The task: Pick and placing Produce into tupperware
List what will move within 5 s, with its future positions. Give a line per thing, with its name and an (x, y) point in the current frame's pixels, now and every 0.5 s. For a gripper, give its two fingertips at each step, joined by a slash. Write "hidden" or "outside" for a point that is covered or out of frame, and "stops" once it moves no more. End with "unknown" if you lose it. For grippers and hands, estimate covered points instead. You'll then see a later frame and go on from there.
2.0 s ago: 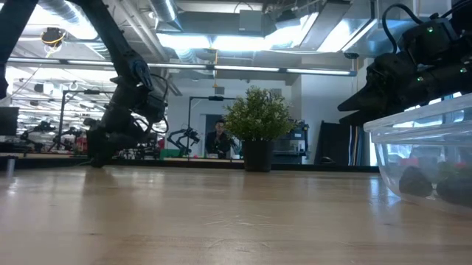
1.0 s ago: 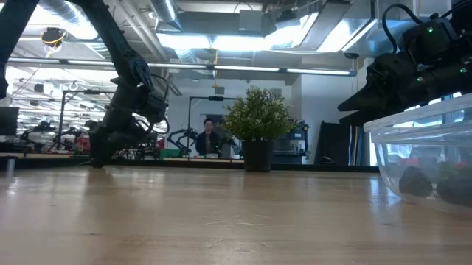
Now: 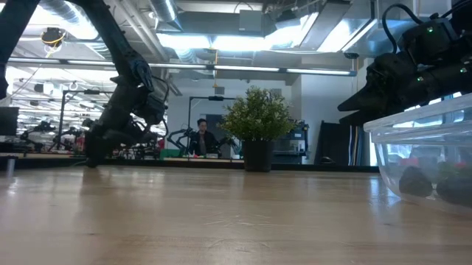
dark green pepper: (91, 161) (90, 161) (90, 161) (96, 154) (129, 118) hidden hidden hidden hidden hidden (451, 89)
robot's left gripper: (86, 162)/(90, 165) (87, 162)/(91, 165) (88, 163)/(91, 165) (91, 165)/(94, 165) (142, 107)/(146, 98) (237, 20)/(233, 7) outside (461, 35)/(469, 15) (470, 112)/outside (466, 104)/outside (460, 98)/outside
robot's right gripper: (340, 108)/(340, 122) (340, 108)/(340, 122) (340, 108)/(340, 122) (340, 108)/(340, 122) (340, 108)/(340, 122) (338, 102)/(338, 116) (338, 99)/(338, 114) (341, 96)/(338, 112) (341, 97)/(338, 113) (341, 97)/(338, 113) (342, 101)/(340, 117)

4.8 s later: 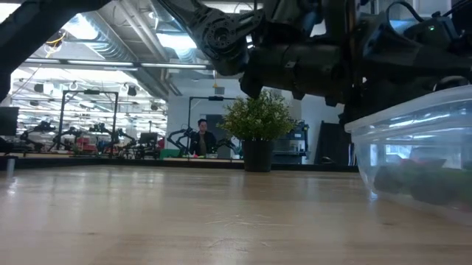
clear plastic tupperware: (426, 153) (426, 153) (425, 155) (421, 151) (414, 154) (407, 149) (383, 153) (358, 156) (343, 157) stops
dark green pepper: (451, 88) (451, 90) (452, 111) (455, 167) (452, 180) (450, 172) (413, 174) (377, 177) (362, 177) stops
robot's left gripper: (460, 98)/outside (459, 101)/outside (459, 91)/outside (427, 90)/(441, 47) (413, 124)/(427, 79) (399, 142)/(415, 110) (381, 145)/(398, 118) (337, 149)/(350, 131) (323, 156)/(335, 141) stops
robot's right gripper: (342, 101)/(340, 116) (342, 101)/(340, 117) (342, 101)/(340, 117) (342, 101)/(340, 117) (342, 101)/(340, 117) (342, 101)/(340, 117) (342, 101)/(340, 117) (342, 102)/(340, 117) (344, 101)/(341, 117) (367, 114)/(355, 128) (373, 126)/(361, 138)

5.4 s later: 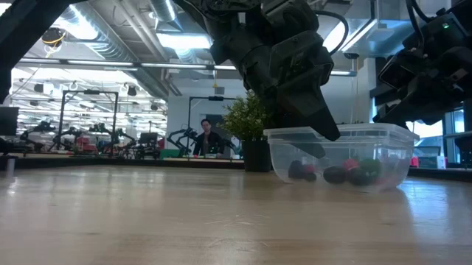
clear plastic tupperware: (341, 157) (341, 155) (312, 146) (280, 155) (271, 155) stops
dark green pepper: (358, 176) (361, 174) (302, 168) (249, 169) stops
robot's left gripper: (320, 157)/(333, 142) (325, 154)/(337, 138) (329, 119)/(340, 103) (322, 117)/(334, 102) (284, 104)/(290, 92) (211, 16)/(215, 1) (132, 33)/(131, 14) (64, 95)/(68, 87) (33, 112)/(32, 111) (18, 129)/(10, 127) (10, 139)/outside
robot's right gripper: (390, 126)/(372, 139) (392, 140)/(376, 150) (399, 151)/(383, 160) (410, 166)/(394, 174) (403, 159)/(388, 168) (366, 101)/(354, 117) (349, 85)/(341, 99) (343, 89)/(339, 101) stops

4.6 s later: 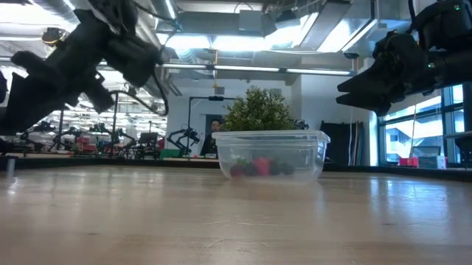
small dark fruit: hidden hidden hidden hidden hidden hidden hidden hidden (214, 92) (263, 106) (275, 128)
robot's left gripper: (17, 130)/(6, 129) (6, 141)/outside outside outside outside outside outside (55, 158)/(48, 157) (208, 103)/(208, 99) (288, 86)/(291, 81) (283, 145)/(286, 142)

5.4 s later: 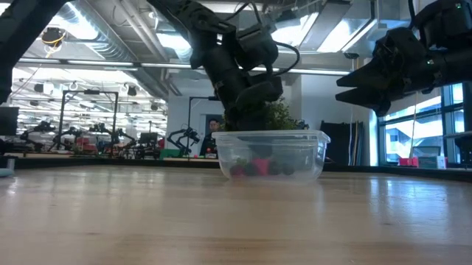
clear plastic tupperware: (271, 155) (271, 155) (270, 155) (262, 155) (251, 155) stops
dark green pepper: (248, 169) (248, 169) (247, 169) (238, 170) (225, 171) stops
small dark fruit: (264, 151) (281, 162) (292, 169) (275, 169) (252, 169) stops
robot's left gripper: (267, 155)/(270, 154) (264, 156)/(270, 154) (255, 141)/(258, 140) (230, 149)/(226, 151) (228, 150)/(227, 149) (233, 90)/(235, 86) (206, 15)/(208, 7) (137, 40)/(139, 34) (124, 56)/(125, 50) (128, 83)/(130, 77) (128, 81)/(132, 76)
robot's right gripper: (339, 83)/(337, 97) (339, 83)/(337, 97) (339, 82)/(337, 96) (339, 82)/(337, 96) (339, 82)/(337, 96) (340, 75)/(336, 90) (325, 43)/(324, 55) (336, 57)/(340, 66) (356, 55)/(358, 64) (364, 60)/(365, 69) (364, 62)/(365, 71)

